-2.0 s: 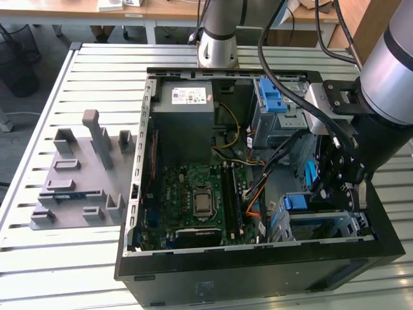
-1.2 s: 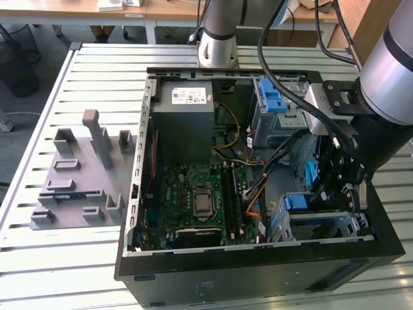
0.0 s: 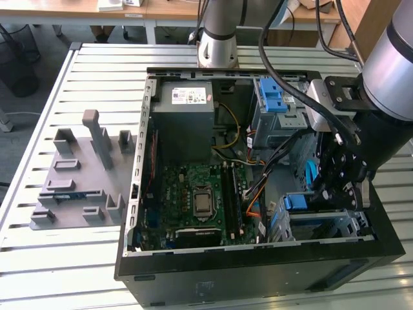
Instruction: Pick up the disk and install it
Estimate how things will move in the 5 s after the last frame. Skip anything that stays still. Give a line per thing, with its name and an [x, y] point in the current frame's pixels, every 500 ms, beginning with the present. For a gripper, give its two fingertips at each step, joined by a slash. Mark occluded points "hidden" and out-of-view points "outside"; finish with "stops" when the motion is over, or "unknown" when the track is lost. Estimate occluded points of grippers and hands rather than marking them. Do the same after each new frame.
black robot gripper: [310, 193]/[313, 200] [311, 192]/[314, 199] [312, 190]/[315, 197] [314, 188]/[316, 194] [314, 189]/[317, 195] [314, 190]/[316, 196] [314, 190]/[316, 197] [314, 190]/[317, 196] [315, 188]/[318, 195] [316, 187]/[319, 193] [317, 185]/[320, 191]

